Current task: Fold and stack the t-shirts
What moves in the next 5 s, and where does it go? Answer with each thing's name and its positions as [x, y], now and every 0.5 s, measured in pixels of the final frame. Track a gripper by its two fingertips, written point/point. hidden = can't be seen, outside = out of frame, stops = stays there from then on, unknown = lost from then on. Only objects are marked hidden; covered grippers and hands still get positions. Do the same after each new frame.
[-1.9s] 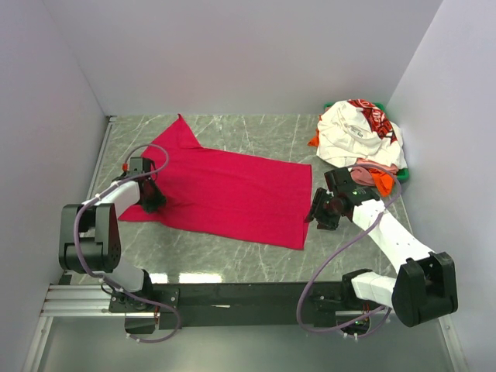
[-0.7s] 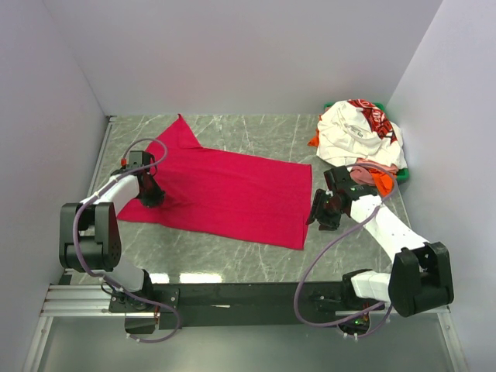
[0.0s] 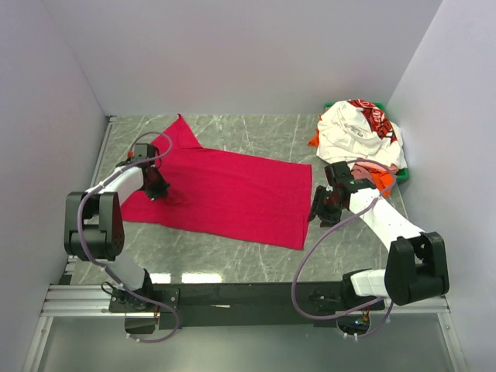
red t-shirt: [218, 191] [218, 191] [218, 191] [218, 191] [217, 191] [217, 191] [213, 198] [212, 212] [212, 218] stops
robot's left gripper: [167, 197]/[167, 197] [181, 183]/[181, 183] [188, 180]/[191, 179] [179, 174]/[194, 165] [156, 189]/[169, 176] [154, 190]/[165, 177] [150, 200]/[161, 187] [147, 214]/[158, 199] [142, 215]/[154, 197] [143, 174]/[156, 158] [157, 159]/[169, 146]
robot's right gripper: [309, 220]/[320, 225] [312, 215]/[323, 220] [314, 212]/[325, 216] [310, 199]/[321, 203] [285, 198]/[295, 200] [280, 207]/[289, 209] [280, 211]/[289, 214] [284, 224]/[292, 228] [295, 217]/[306, 221] [304, 185]/[315, 189] [303, 180]/[313, 183]

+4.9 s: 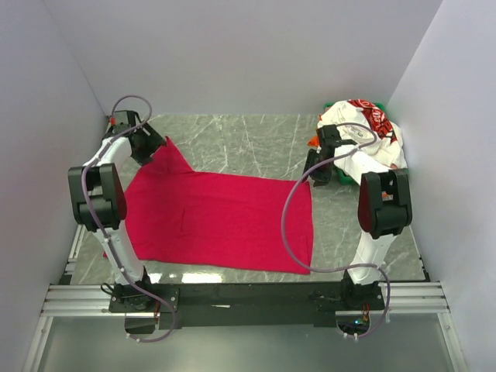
red t-shirt: [212, 218] [212, 218] [212, 218] [212, 218] [212, 218] [212, 215] [215, 201] [214, 200] [213, 200] [212, 207] [211, 212]
robot's left gripper: [155, 159]/[167, 146] [164, 154]/[175, 142] [166, 150]/[177, 138] [169, 146]/[179, 135] [174, 142]/[175, 141] [175, 140]/[175, 140] [175, 123]/[175, 123] [164, 128]/[164, 128] [155, 147]/[155, 147] [140, 159]/[140, 159] [139, 177]/[139, 177]
robot's right gripper: [304, 181]/[314, 185] [303, 183]/[310, 185] [306, 185]/[307, 185] [306, 185]/[307, 185] [306, 185]/[307, 185] [306, 182]/[306, 182] [305, 167]/[305, 167] [306, 163]/[306, 163] [308, 172]/[308, 172] [310, 186]/[310, 186] [310, 201]/[310, 201]

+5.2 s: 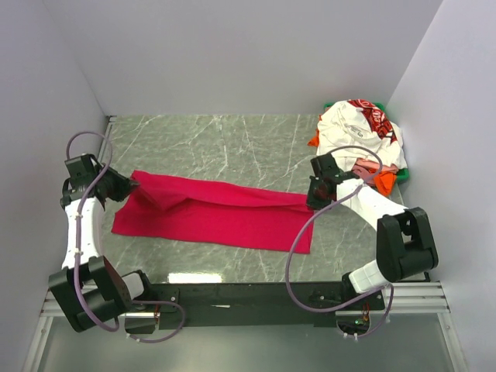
robot's left gripper: [139, 183]/[139, 183] [135, 194]/[138, 187] [143, 201]/[148, 195] [168, 215]/[176, 209] [168, 218]/[179, 212] [168, 220]/[175, 217] [171, 212]/[171, 212] [170, 194]/[170, 194] [157, 180]/[168, 177] [163, 192]/[177, 186] [168, 192]/[178, 187]
robot's right gripper: [310, 207]/[310, 207] [306, 207]/[316, 210] [297, 210]/[306, 212] [295, 215]/[303, 217] stops

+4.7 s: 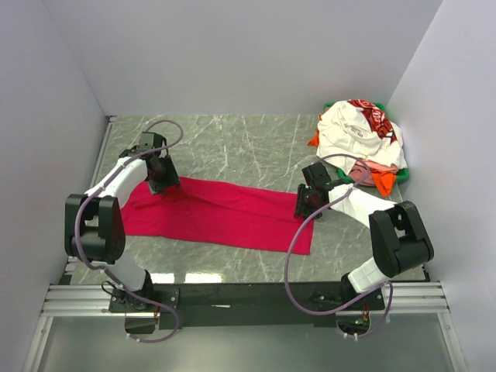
robot's left gripper: [167, 193]/[179, 187] [168, 190]/[177, 186] [172, 186]/[172, 186] [173, 199]/[173, 199] [176, 212]/[176, 212] [170, 218]/[180, 209] [132, 215]/[139, 207] [131, 216]/[137, 208] [132, 212]/[136, 208] stops

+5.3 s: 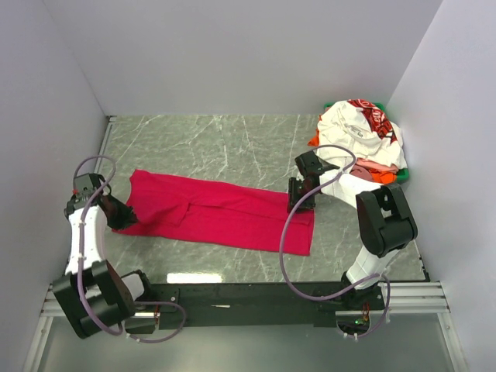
robot's left gripper: [136, 221]/[137, 219] [151, 209]/[155, 205] [175, 216]/[181, 213] [174, 220]/[181, 217] [175, 223]/[182, 220] [179, 222]/[180, 222] [181, 220]/[181, 220] [189, 220]/[189, 220] [188, 221]/[198, 217] [169, 207]/[178, 201] [163, 205]/[171, 200]

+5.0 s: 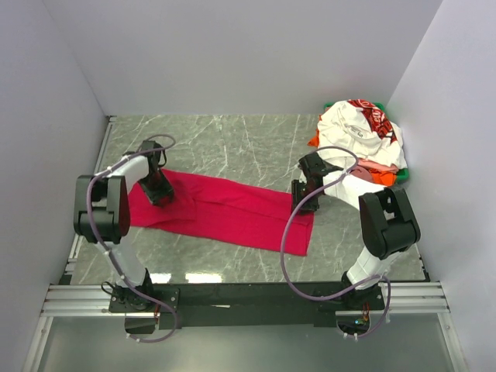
red t-shirt: [213, 209] [232, 195] [235, 204] [231, 203] [229, 202] [226, 200] stops
robot's left gripper: [163, 206]/[170, 202] [182, 170]/[190, 167] [187, 174]/[199, 171] [179, 180]/[192, 175] [176, 176]/[188, 173] [188, 157]/[201, 156] [197, 151]/[210, 151] [200, 146]/[216, 147] [183, 149]/[203, 147] [174, 213]/[194, 207] [176, 245]/[195, 237]
robot's right gripper: [292, 213]/[299, 214] [286, 223]/[293, 224] [282, 241]/[289, 243] [282, 238]/[291, 239] [275, 245]/[283, 246] [257, 257]/[264, 258] [230, 268]/[238, 268] [231, 264]/[242, 263] [256, 269]/[270, 268] [254, 267]/[266, 266] [257, 271]/[260, 270]

